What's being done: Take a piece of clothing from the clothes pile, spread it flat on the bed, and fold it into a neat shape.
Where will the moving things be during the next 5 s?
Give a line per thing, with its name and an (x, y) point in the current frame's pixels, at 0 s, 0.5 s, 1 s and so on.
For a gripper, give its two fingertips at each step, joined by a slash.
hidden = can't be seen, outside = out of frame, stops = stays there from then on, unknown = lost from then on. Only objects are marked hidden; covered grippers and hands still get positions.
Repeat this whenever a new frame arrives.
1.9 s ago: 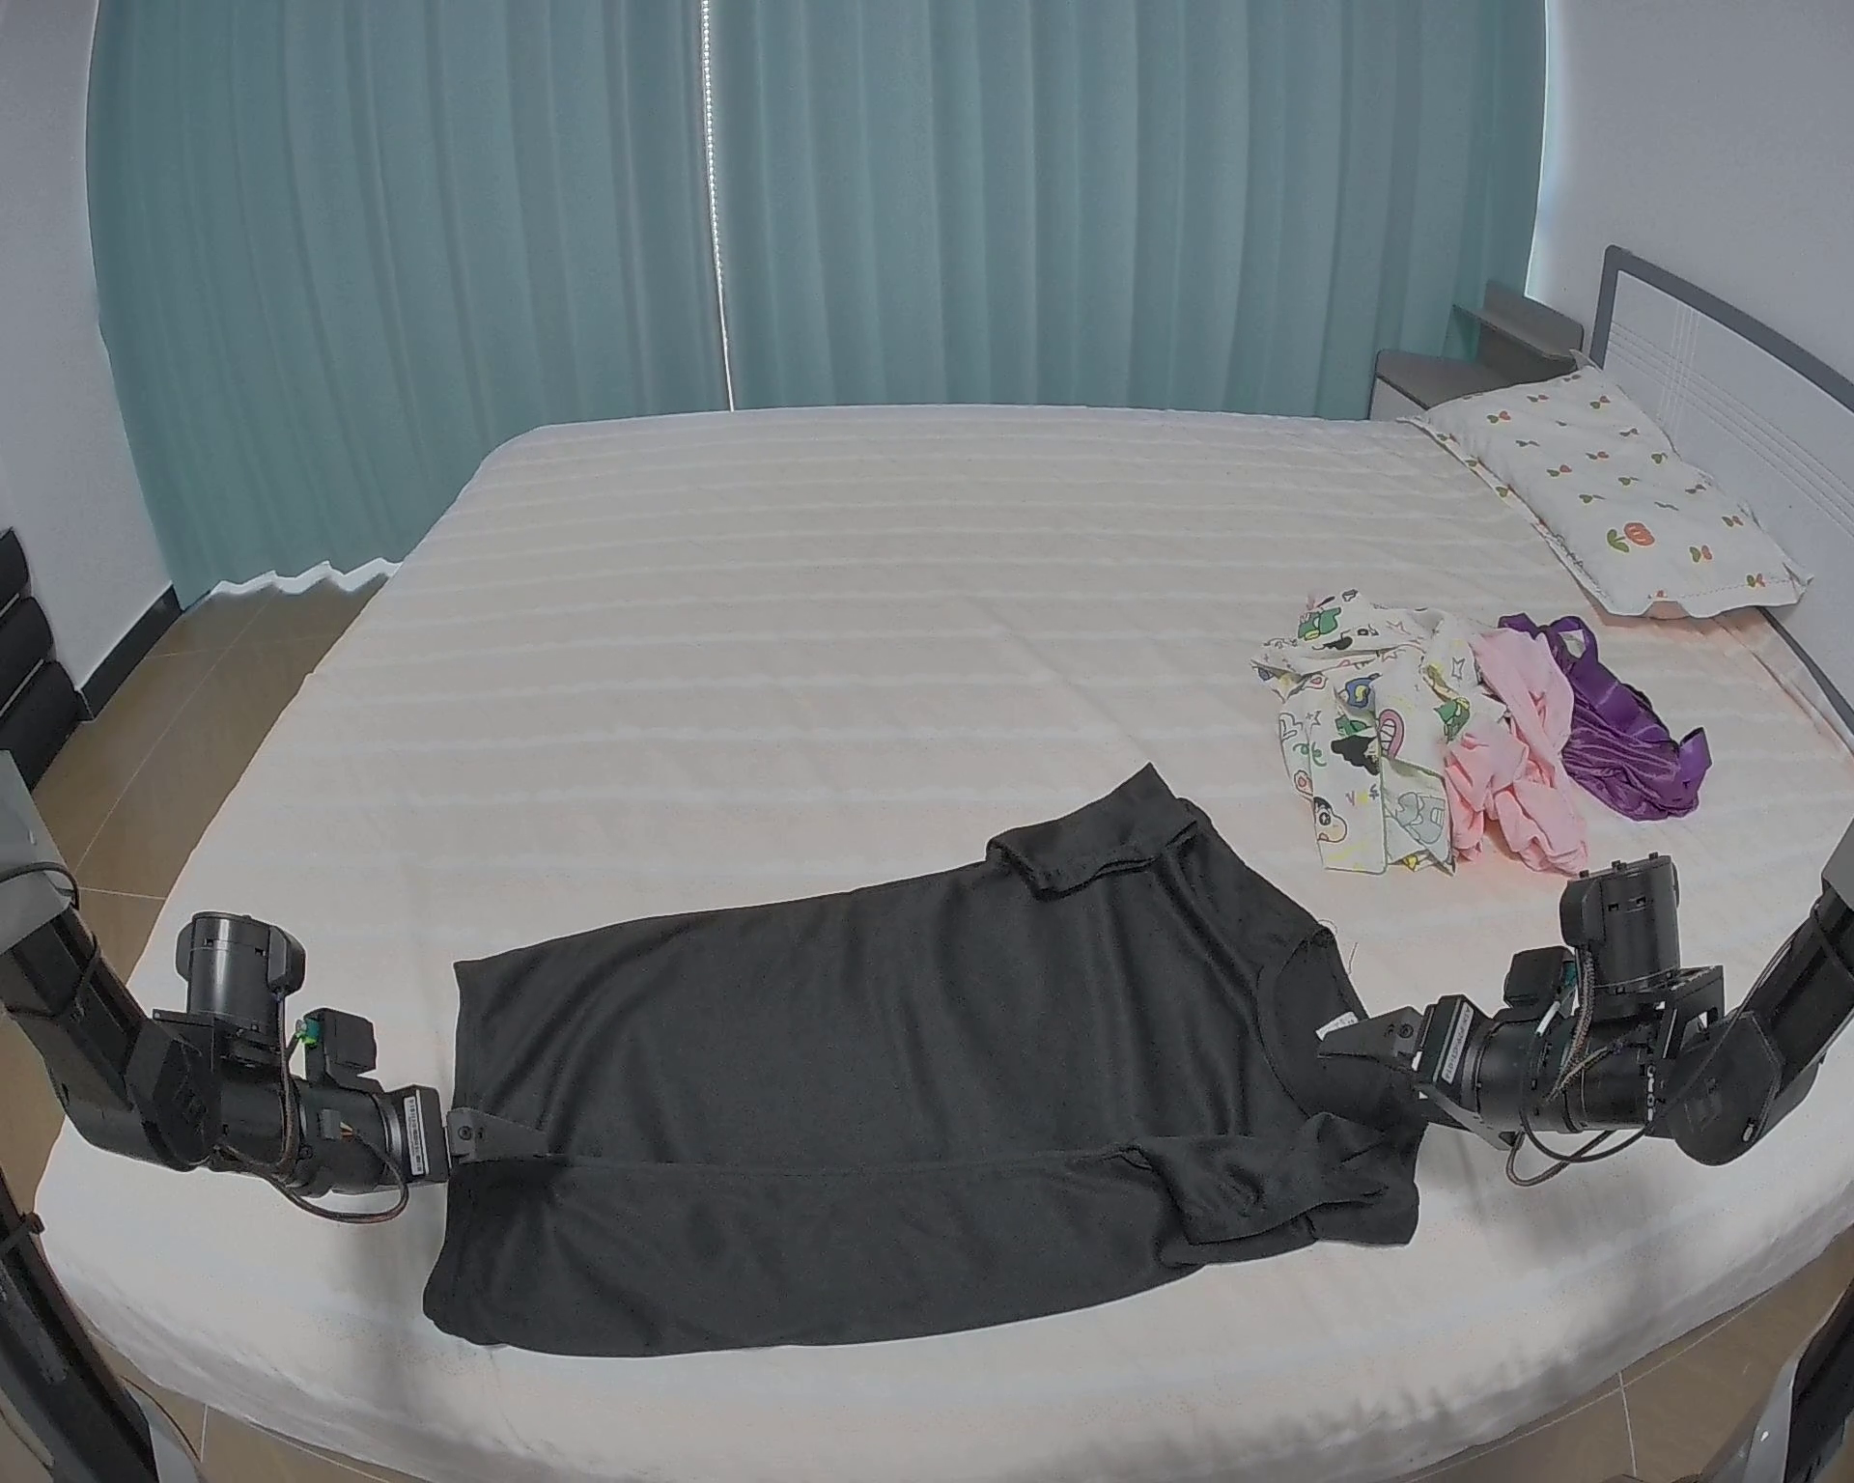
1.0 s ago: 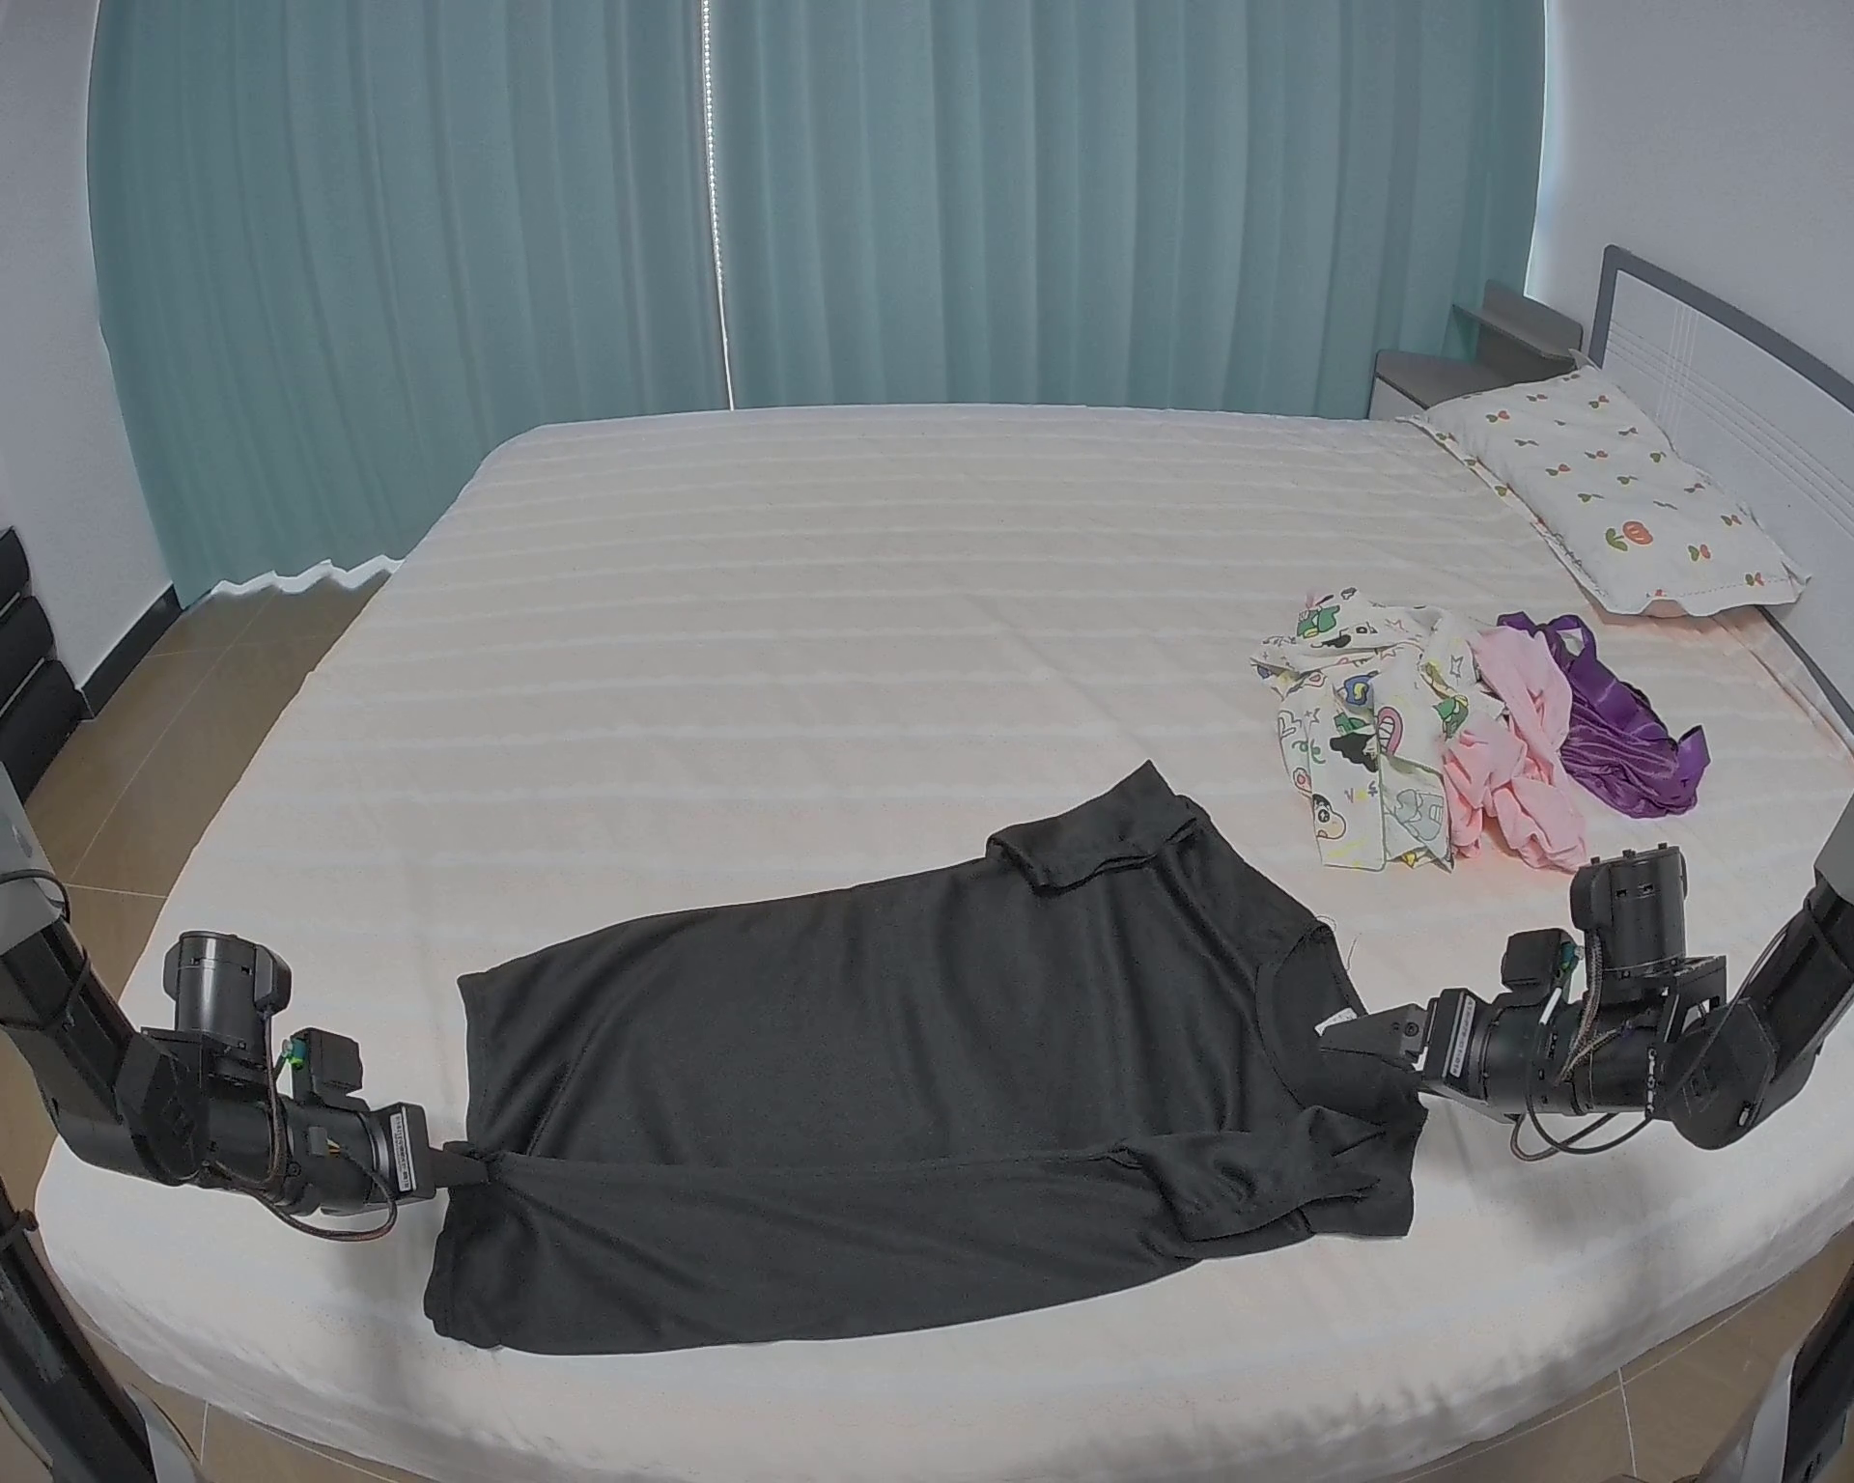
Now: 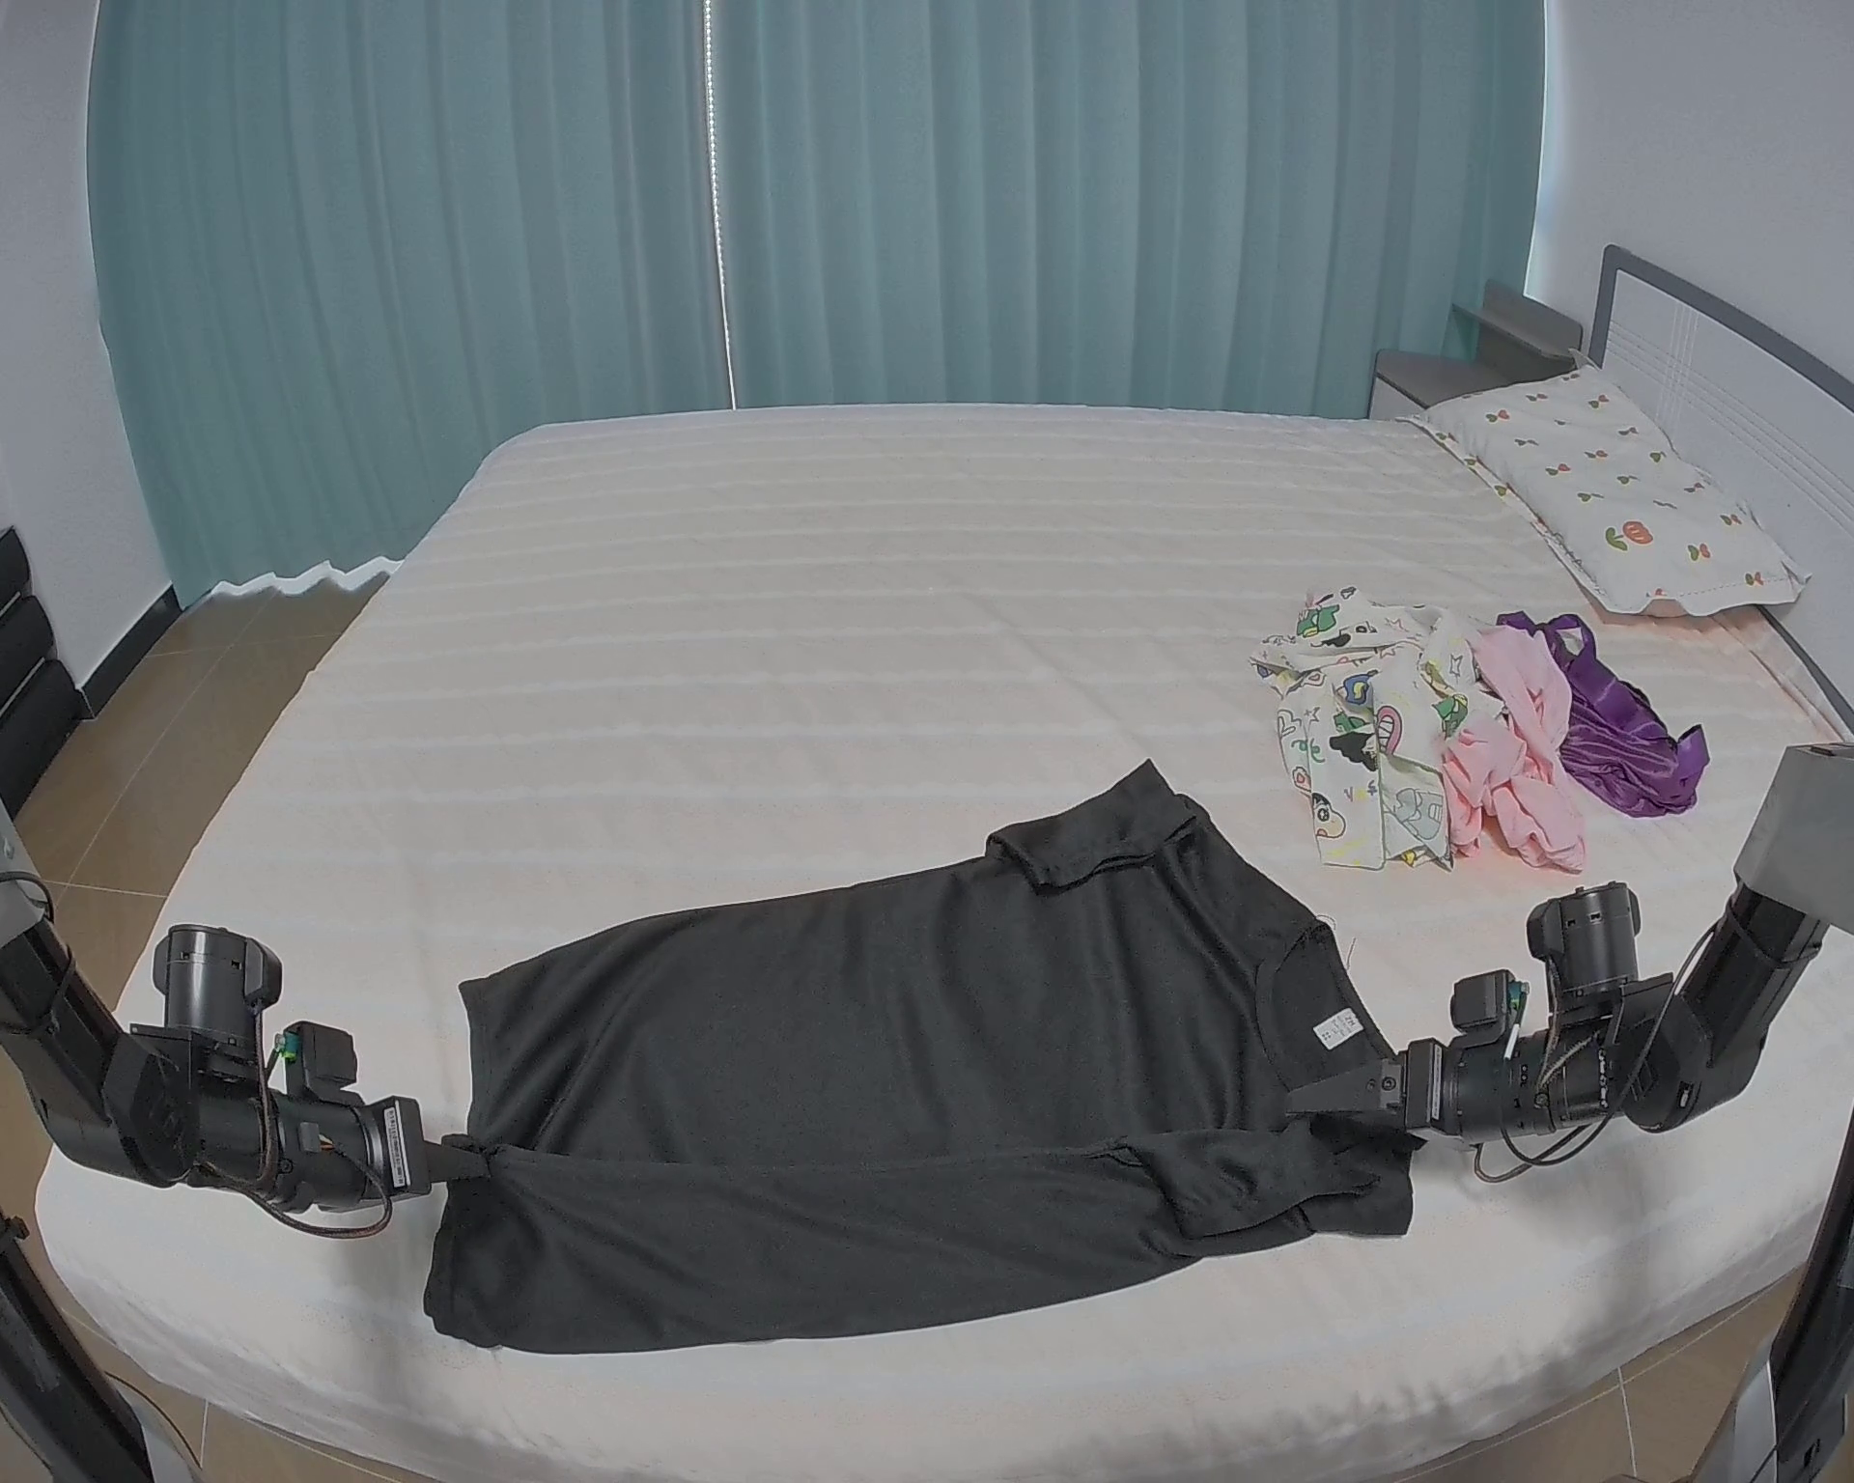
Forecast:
robot's right gripper: (1291, 1095)/(1356, 1119) (1321, 1120)/(1325, 1122) (1367, 1088)/(1369, 1090) (1368, 1082)/(1372, 1087) (1351, 1062)/(1401, 1106) (1329, 1080)/(1381, 1119) (1385, 1032)/(1436, 1077) (1364, 1050)/(1417, 1090) (1312, 1110)/(1367, 1145) (1348, 1132)/(1351, 1135) (1377, 1072)/(1379, 1075)

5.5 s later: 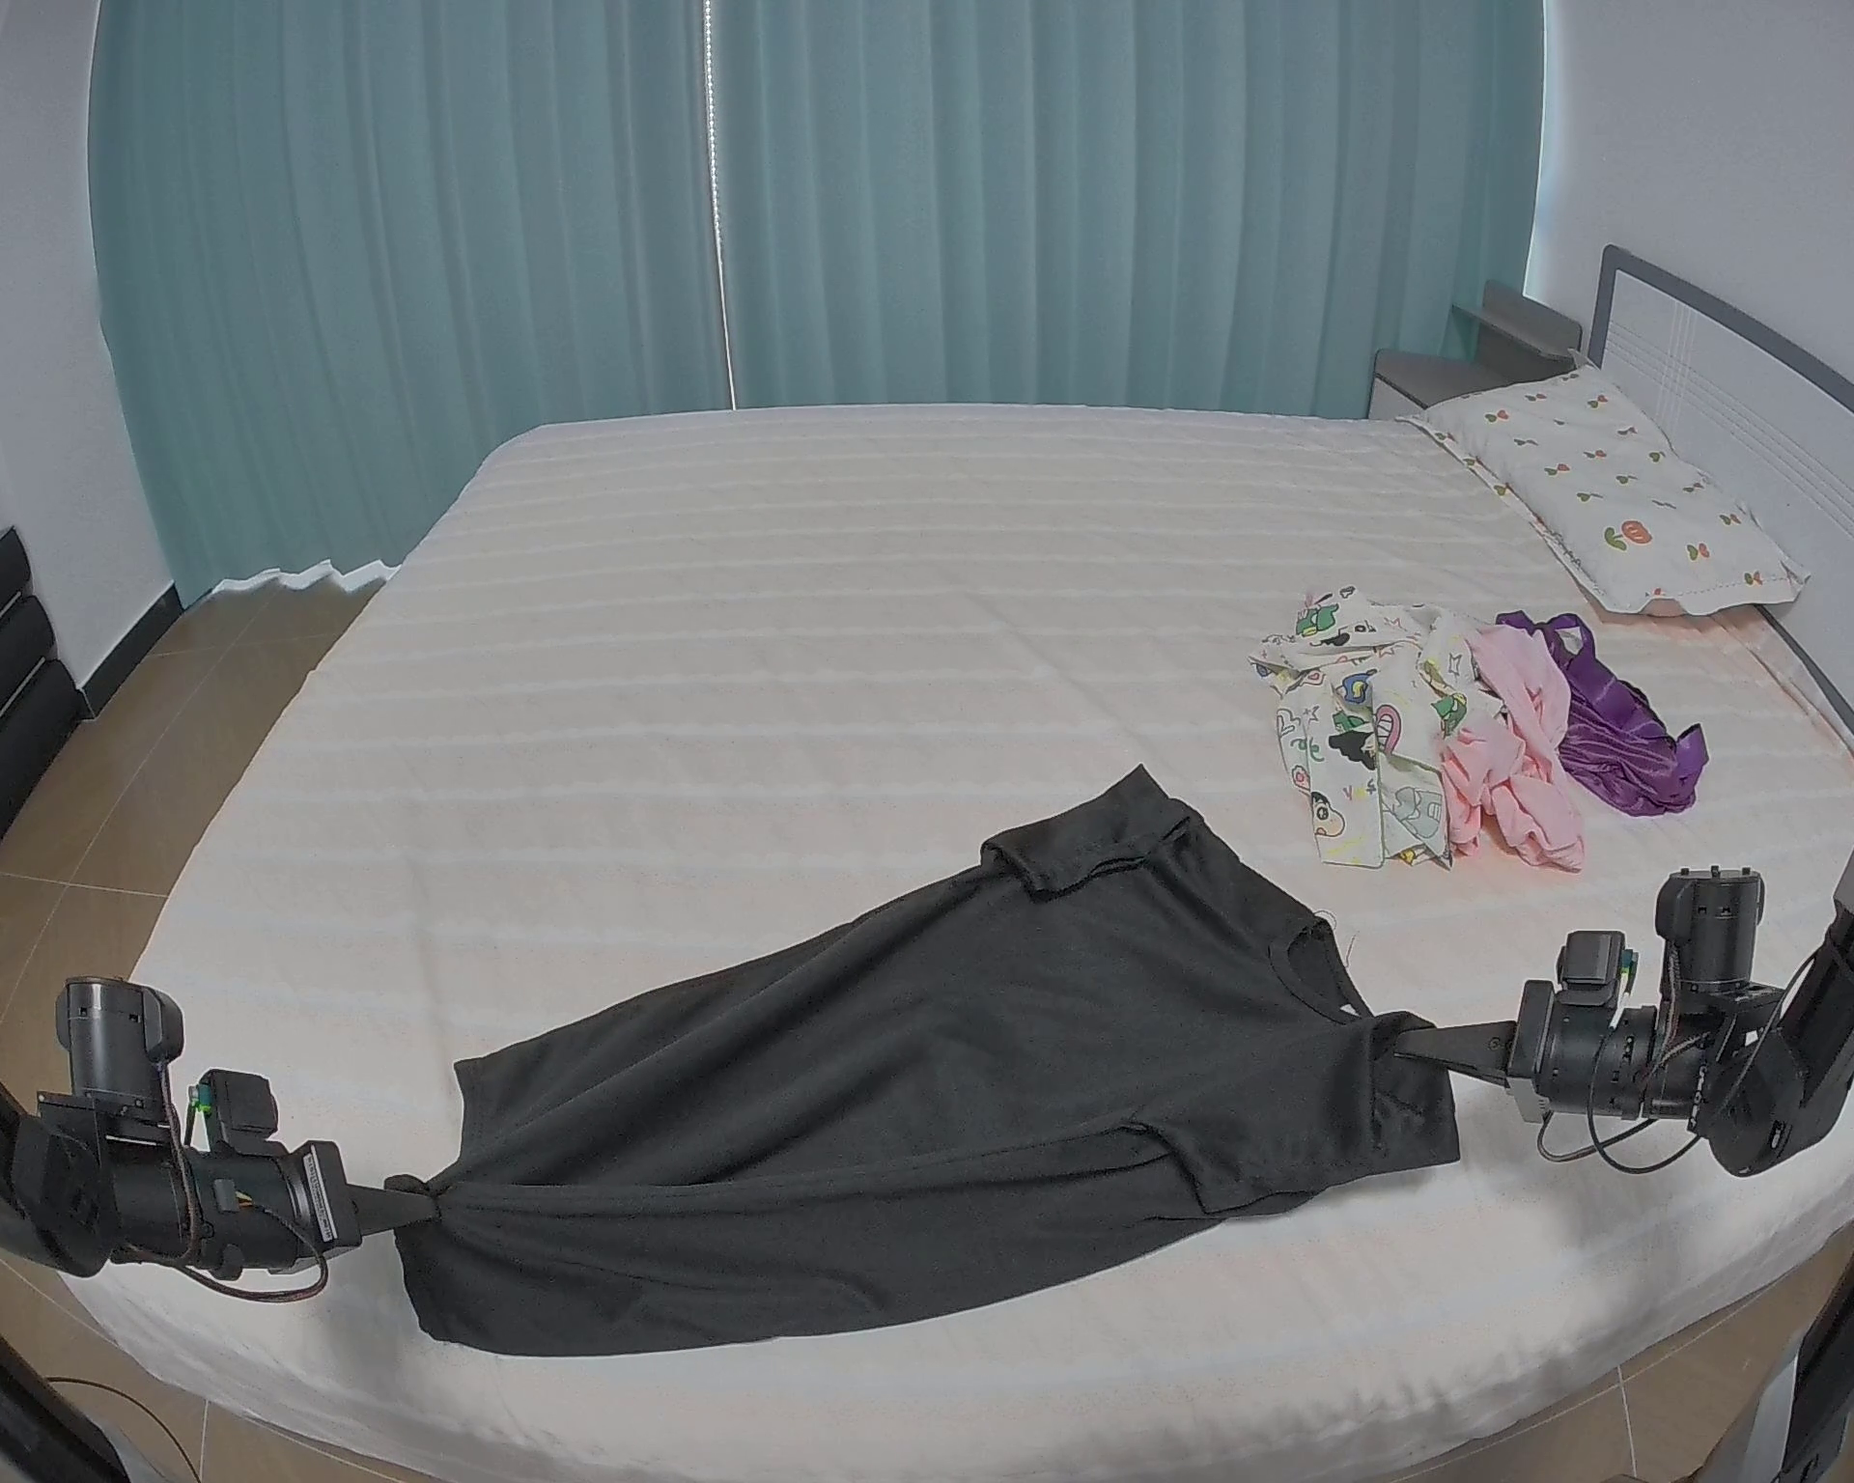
robot's left gripper: (428, 1209)/(433, 1207) (425, 1238)/(430, 1236) (412, 1274)/(482, 1243) (381, 1147)/(454, 1083) (455, 1128)/(546, 1074) (493, 1098)/(498, 1094) (468, 961)/(473, 957) (466, 951)/(480, 940) (408, 973)/(480, 895) (420, 1132)/(492, 1060) (454, 1154)/(532, 1102)
robot's right gripper: (1406, 1035)/(1408, 1038) (1415, 1081)/(1418, 1083) (1383, 1083)/(1421, 1127) (1378, 1089)/(1417, 1136) (1374, 1098)/(1414, 1145) stops

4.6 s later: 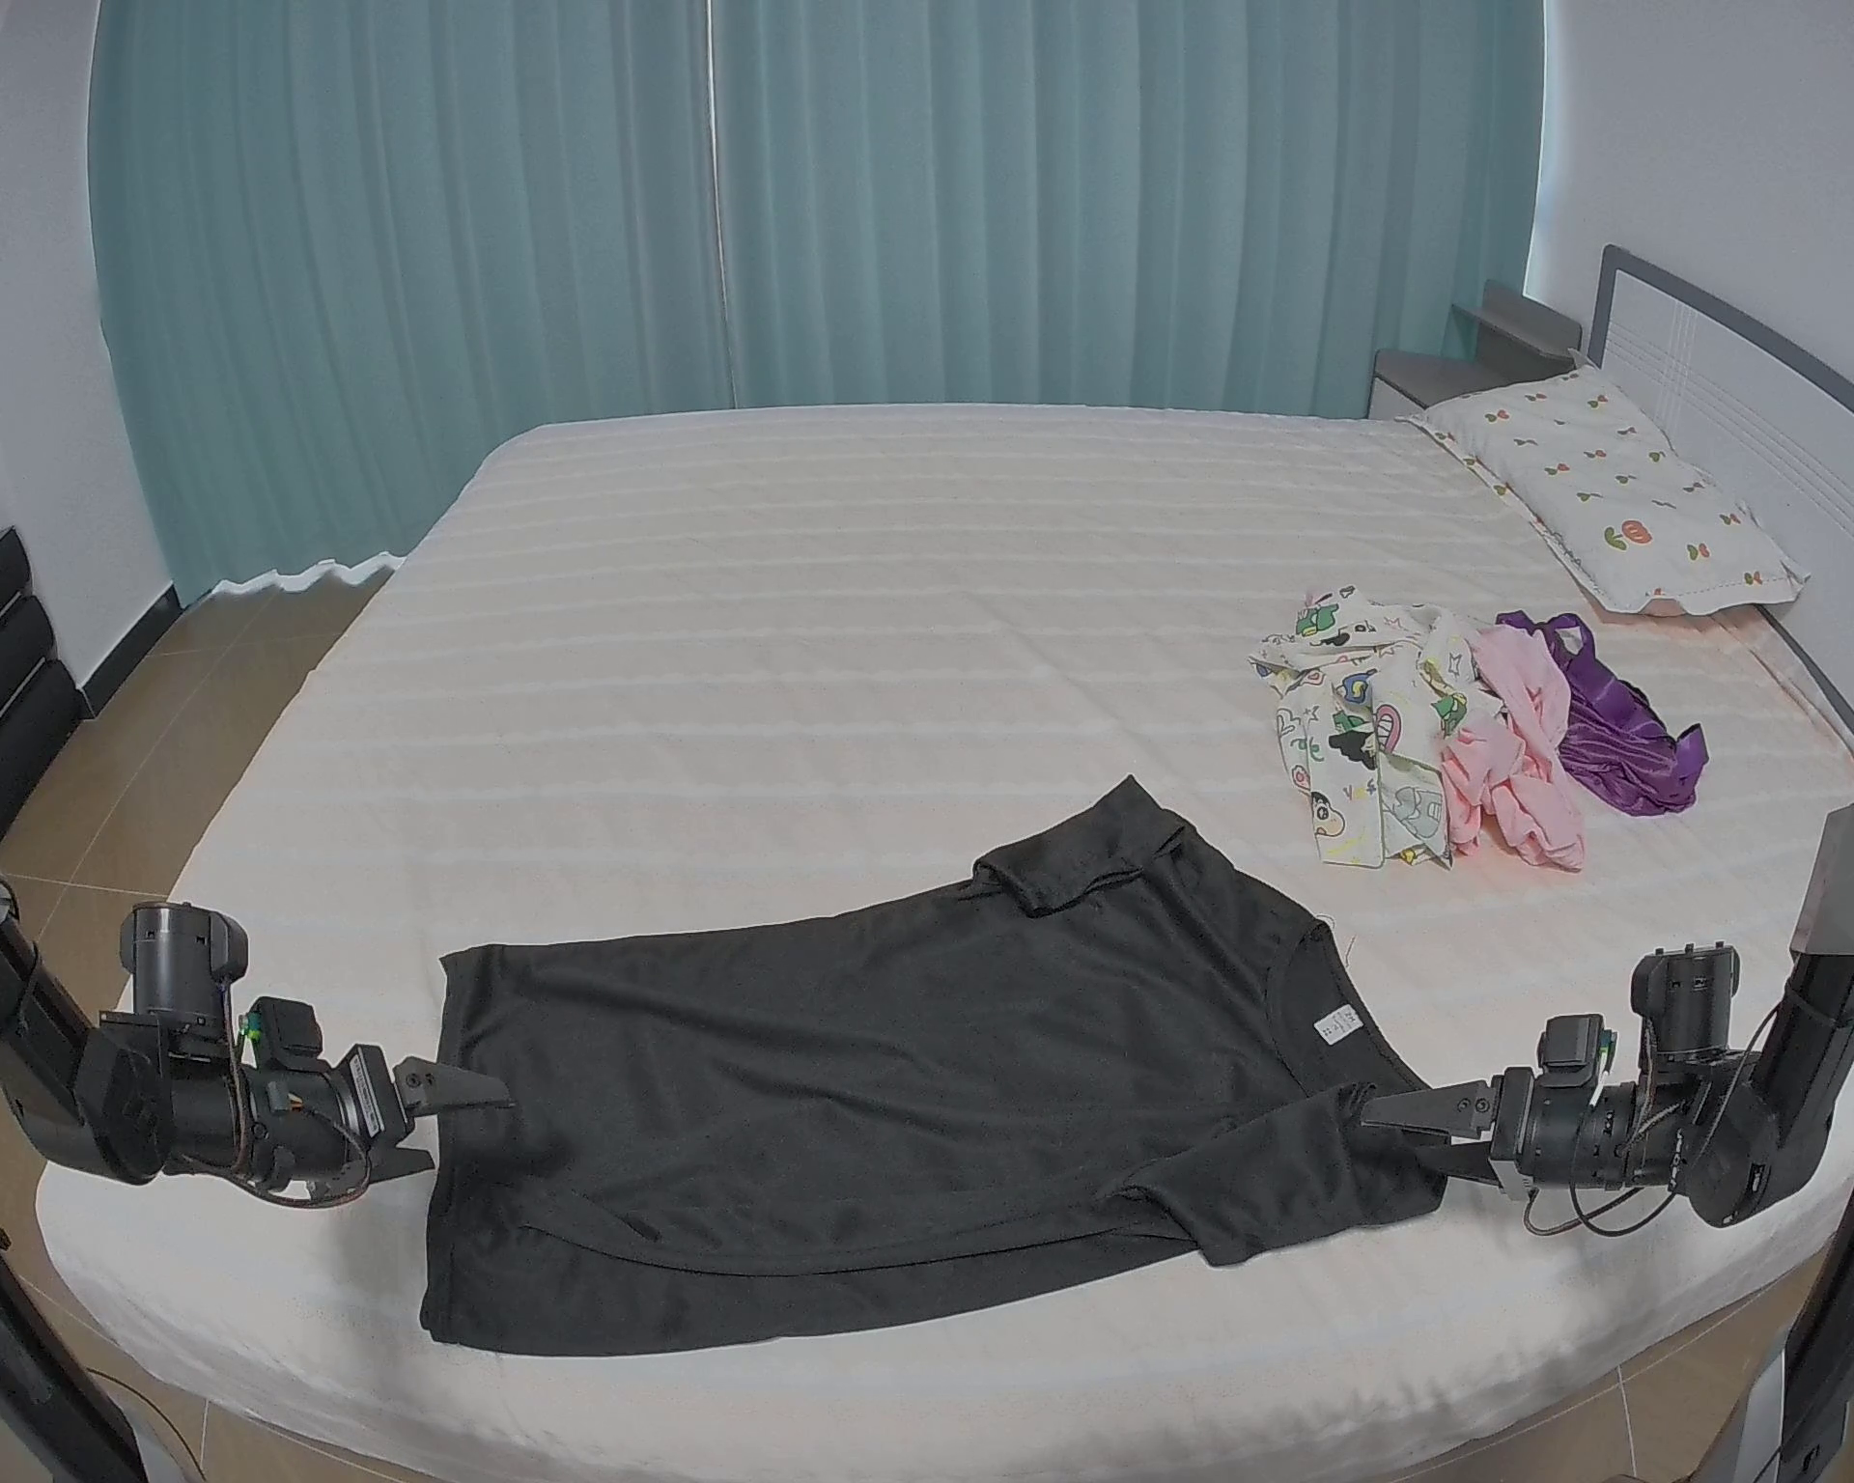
robot's left gripper: (429, 1152)/(503, 1089) (456, 1157)/(534, 1105) (463, 1160)/(541, 1112) (474, 1184)/(544, 1141) (498, 1183)/(503, 1179) (496, 1180)/(501, 1176) (494, 1176)/(500, 1173) (493, 1181)/(499, 1177) (457, 1136)/(462, 1131) (435, 1150)/(440, 1145) (424, 1202)/(428, 1197)
robot's right gripper: (1371, 1105)/(1409, 1149) (1368, 1105)/(1407, 1148) (1367, 1107)/(1406, 1149) (1366, 1107)/(1405, 1150) (1377, 1052)/(1416, 1100) (1319, 1052)/(1371, 1093) (1333, 1052)/(1385, 1095) (1349, 1085)/(1354, 1089) (1389, 1059)/(1391, 1061) (1430, 1036)/(1432, 1038) (1451, 1026)/(1452, 1028)

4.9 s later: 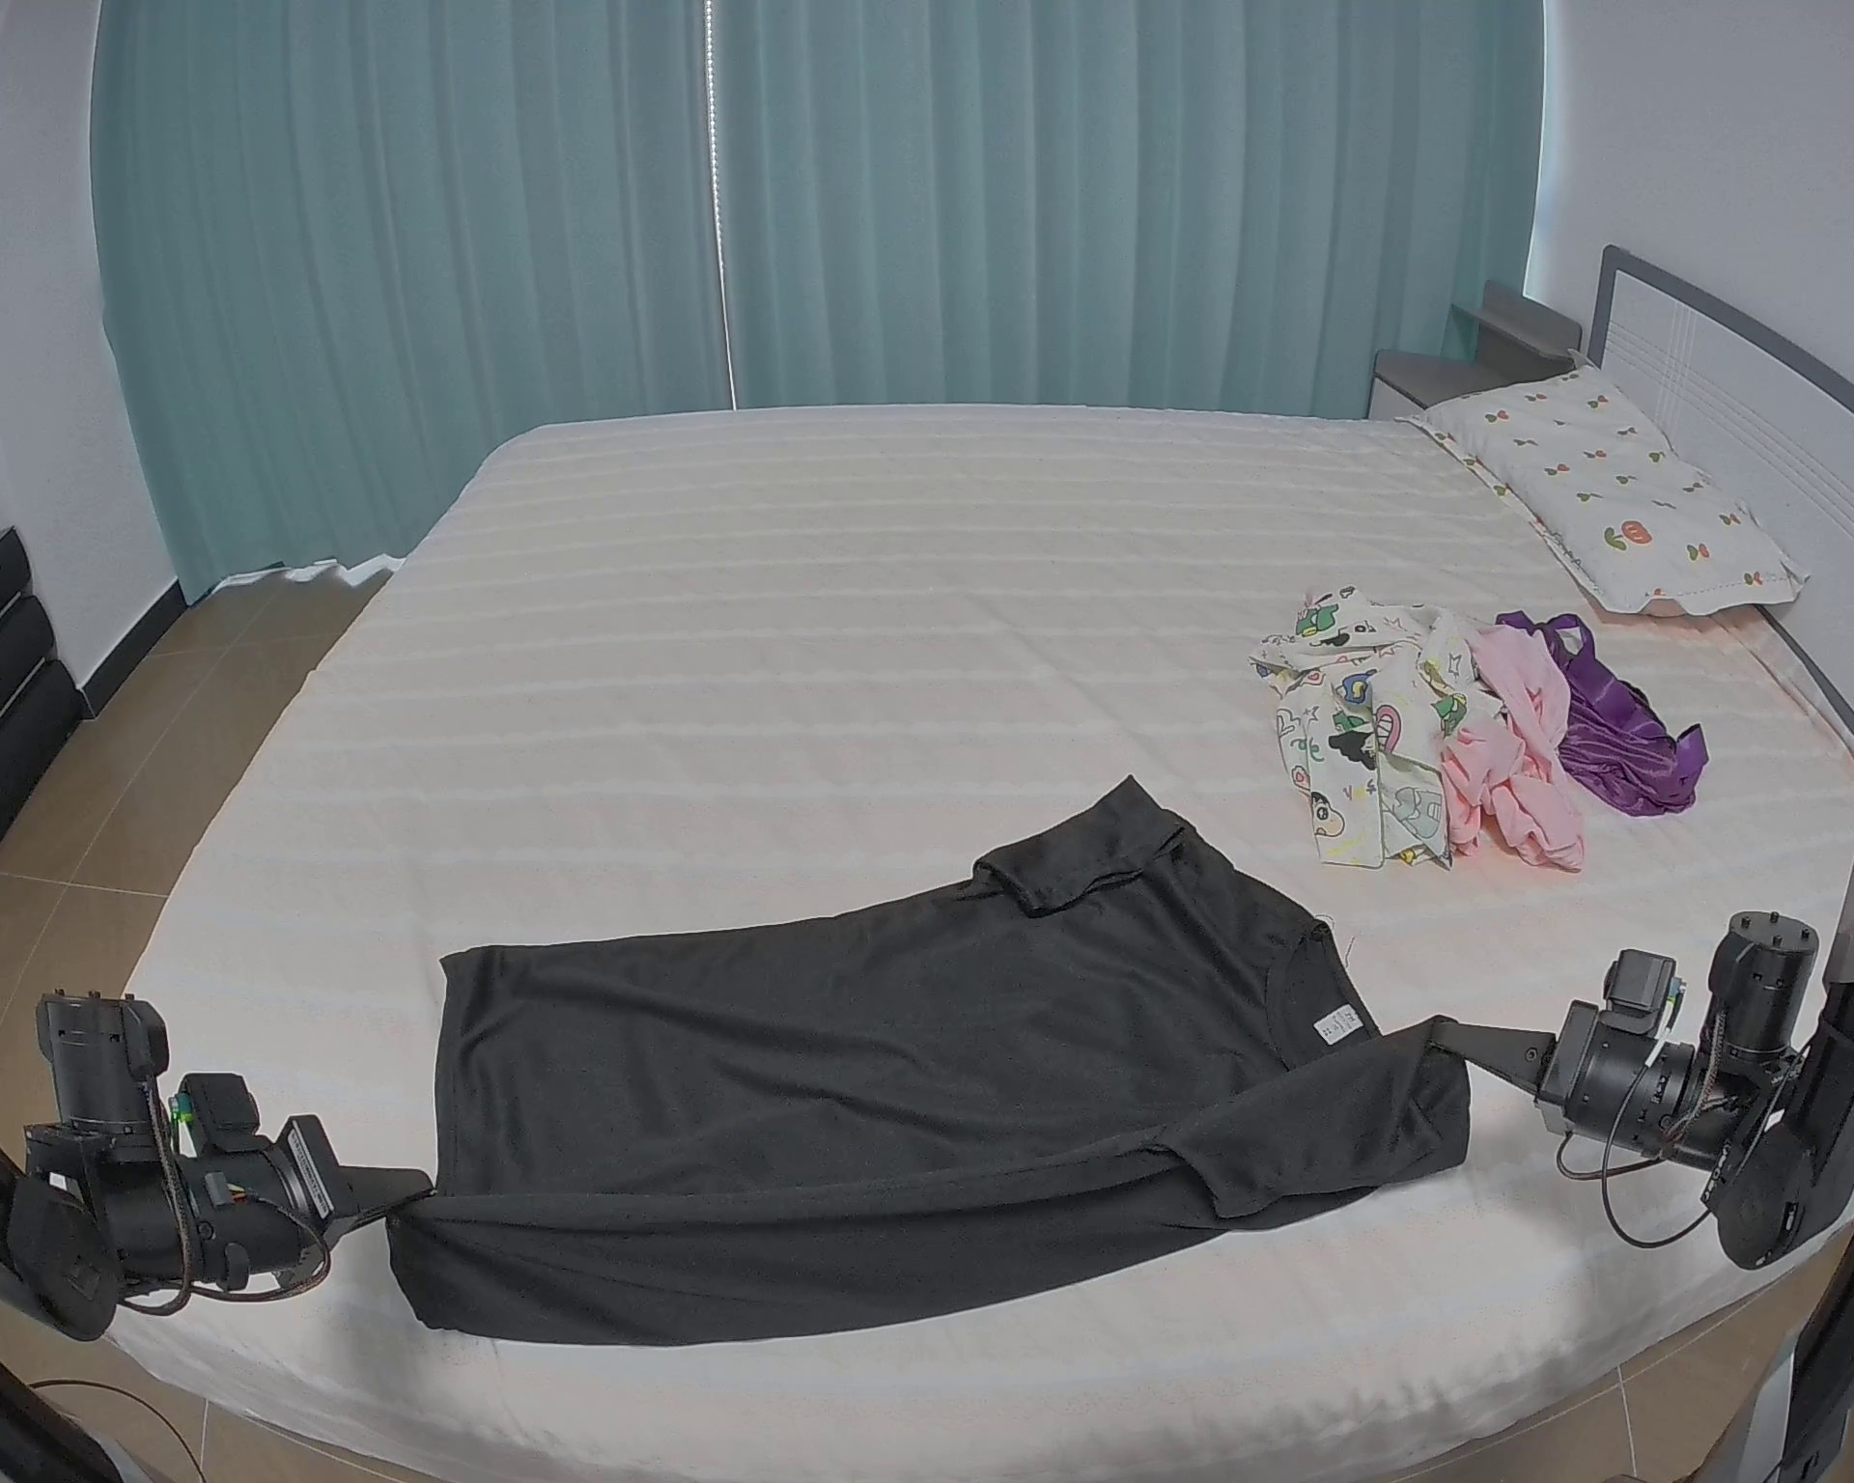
black T-shirt: (936, 1092) (938, 1094) (940, 1097) (935, 1095) (934, 1097) (933, 1098) (933, 1098) (936, 1098) (955, 1102) (973, 1106) (976, 1130)
robot's left gripper: (424, 1186)/(428, 1181) (422, 1242)/(427, 1237) (425, 1296)/(430, 1292) (430, 1228)/(435, 1223) (450, 1204)/(455, 1198) (463, 1205)/(469, 1199) (437, 1239)/(501, 1176) (411, 1208)/(472, 1116) (396, 1193)/(449, 1097) stops
robot's right gripper: (1444, 1025)/(1446, 1028) (1465, 1038)/(1466, 1040) (1472, 1054)/(1472, 1056) (1439, 1023)/(1440, 1026) (1388, 1015)/(1390, 1017) (1366, 1026)/(1368, 1028) (1350, 1025)/(1373, 1051) (1394, 981)/(1419, 1043) stops

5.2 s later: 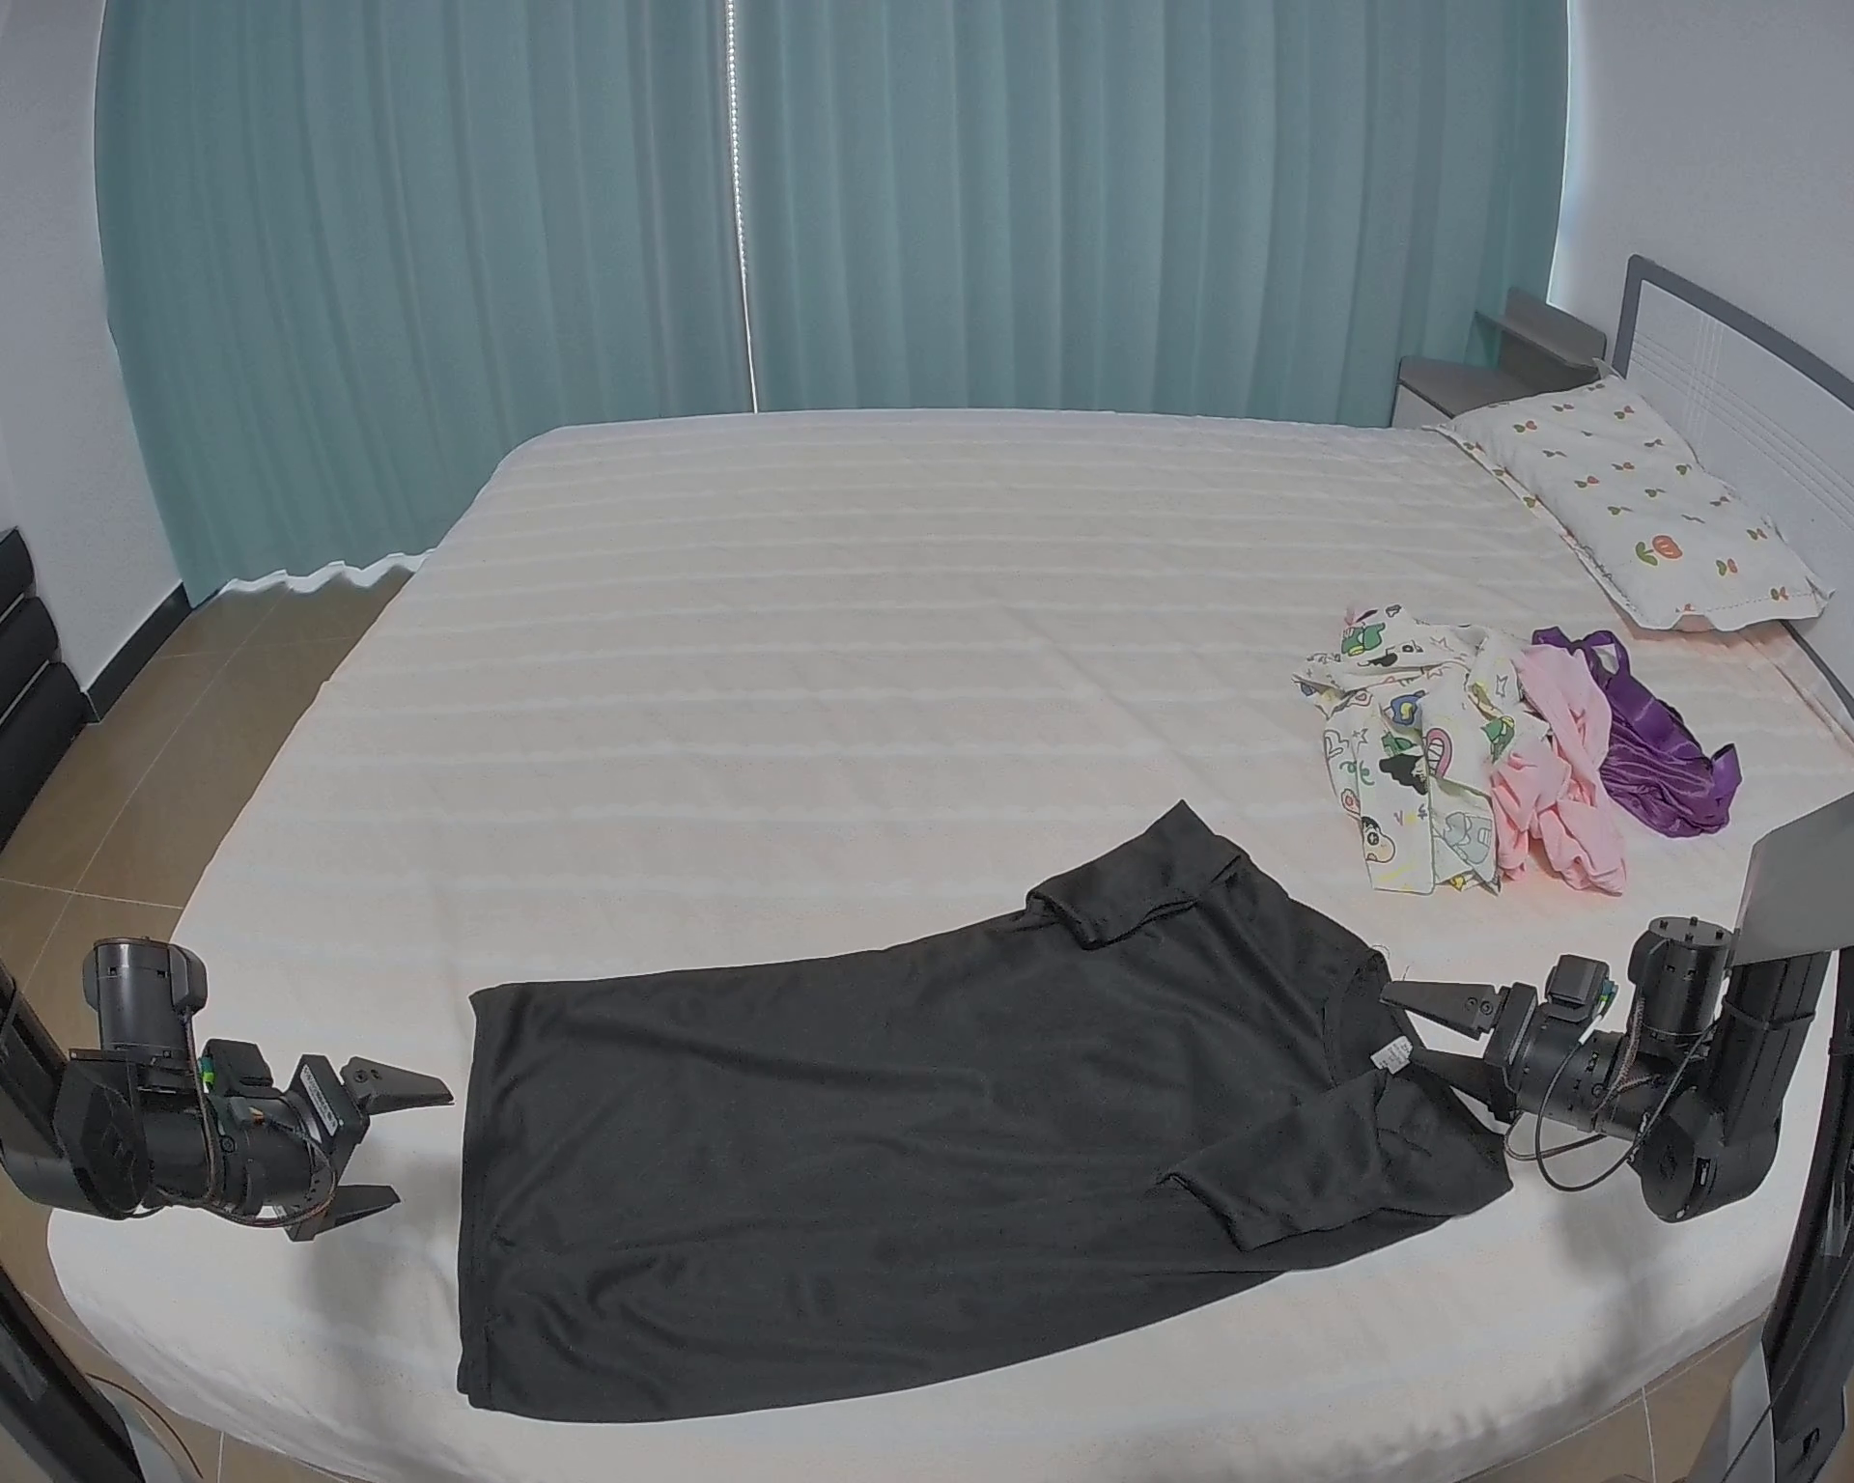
robot's left gripper: (395, 1191)/(448, 1094) (395, 1142)/(452, 1047) (432, 1027)/(494, 934) (473, 1009)/(542, 928) (476, 1028)/(547, 950) (508, 999)/(513, 994) (505, 979)/(509, 974) stops
robot's right gripper: (1393, 984)/(1418, 1046) (1391, 984)/(1417, 1046) (1391, 985)/(1417, 1047) (1390, 988)/(1416, 1050) (1388, 990)/(1414, 1051) (1360, 922)/(1399, 986) (1233, 747)/(1301, 830) (1126, 777)/(1209, 862) (1103, 825)/(1194, 905) (1073, 810)/(1164, 886) (1055, 650)/(1131, 730)

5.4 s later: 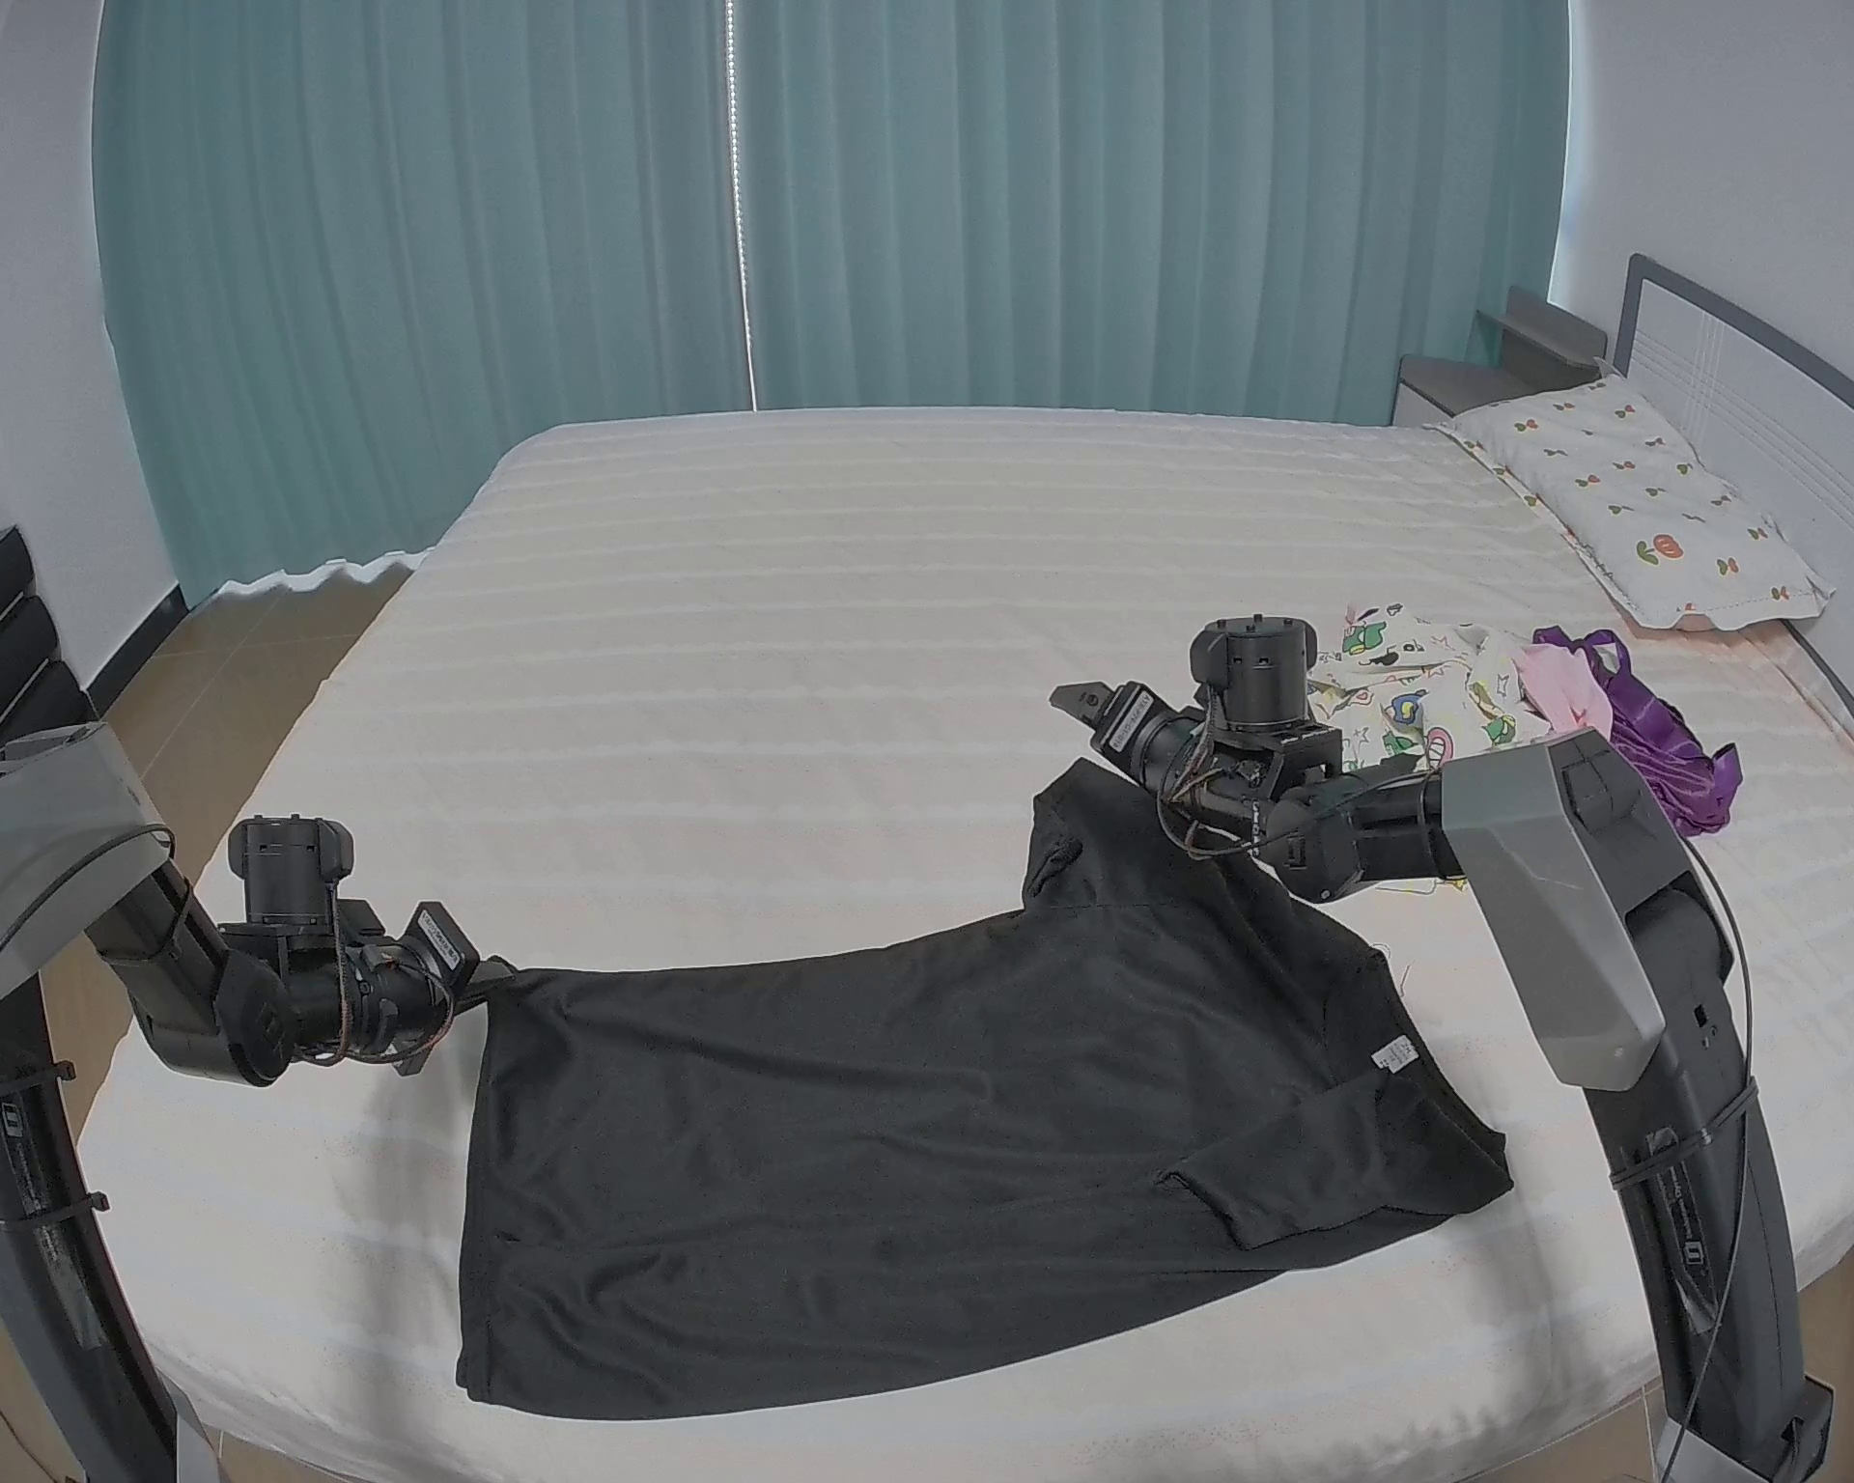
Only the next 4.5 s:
black T-shirt: (979, 1130) (979, 1130) (979, 1130) (979, 1130) (979, 1127) (977, 1115) (968, 1086) (957, 1062) (953, 1070) (953, 1086)
robot's left gripper: (506, 981)/(509, 975) (505, 979)/(508, 974) (505, 982)/(508, 976) (505, 981)/(508, 975) (505, 980)/(508, 974) (485, 958)/(488, 952) (465, 926)/(468, 920) (427, 893)/(430, 887) (414, 912)/(418, 907) (414, 978)/(418, 974)
robot's right gripper: (1072, 688)/(1155, 757) (1172, 756)/(1264, 798) (1162, 785)/(1253, 818) (1147, 796)/(1237, 827) (1190, 813)/(1201, 817) (1218, 781)/(1222, 783) (1245, 750)/(1250, 752) (1262, 741)/(1267, 744) (1294, 740)/(1298, 743) (1319, 841)/(1324, 844)

